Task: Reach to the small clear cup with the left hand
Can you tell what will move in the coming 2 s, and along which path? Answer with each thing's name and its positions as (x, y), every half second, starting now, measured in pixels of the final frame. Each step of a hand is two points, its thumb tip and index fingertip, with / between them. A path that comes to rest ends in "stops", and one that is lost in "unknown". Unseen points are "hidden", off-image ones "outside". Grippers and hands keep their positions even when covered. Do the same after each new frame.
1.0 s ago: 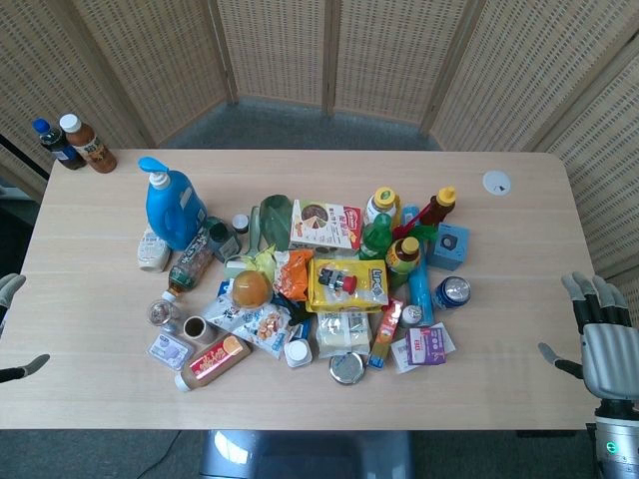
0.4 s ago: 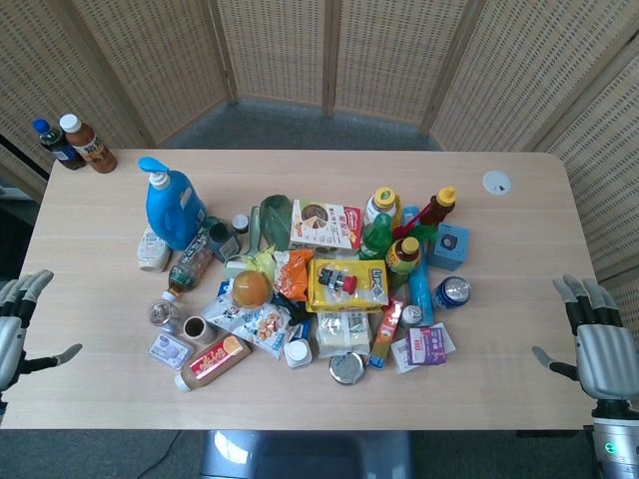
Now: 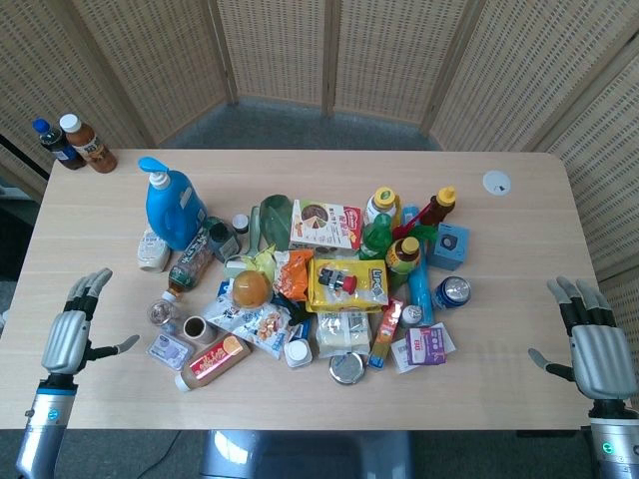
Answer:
small lavender plastic box: (171, 350) (171, 350) (172, 351) (160, 363) (156, 368)
left hand: (138, 336)/(111, 270) (152, 340)/(128, 278) (170, 340)/(158, 272) (173, 338)/(168, 300) (169, 327)/(165, 301)

